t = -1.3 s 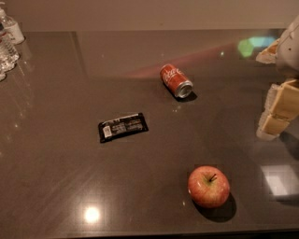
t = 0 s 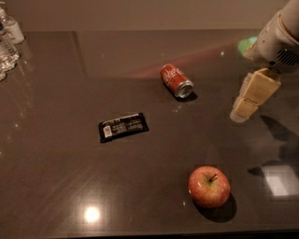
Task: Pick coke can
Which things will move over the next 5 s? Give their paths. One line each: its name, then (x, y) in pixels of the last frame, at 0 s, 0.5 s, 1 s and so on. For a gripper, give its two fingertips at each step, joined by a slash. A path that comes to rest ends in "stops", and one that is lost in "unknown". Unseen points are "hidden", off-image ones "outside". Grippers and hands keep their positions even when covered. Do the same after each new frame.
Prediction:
red coke can: (177, 81) (177, 81) (177, 81) (177, 81) (177, 81) (176, 81) (176, 80) (175, 80) (173, 75) (171, 67) (170, 58)
robot gripper: (237, 119)/(246, 55) (217, 109)/(240, 55) (197, 98)/(235, 54) (185, 95)/(223, 59) (174, 93)/(212, 65) (166, 91)/(203, 69) (168, 91)/(197, 71) (170, 91)/(191, 73) (169, 87)/(185, 70) (168, 79)/(183, 63) (168, 72)/(182, 55)

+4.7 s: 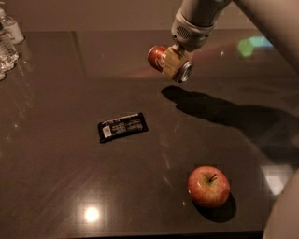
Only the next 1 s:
red coke can: (170, 64) (170, 55) (170, 45)
robot gripper: (167, 77)/(182, 60) (168, 69)/(182, 53) (170, 62)/(183, 45)

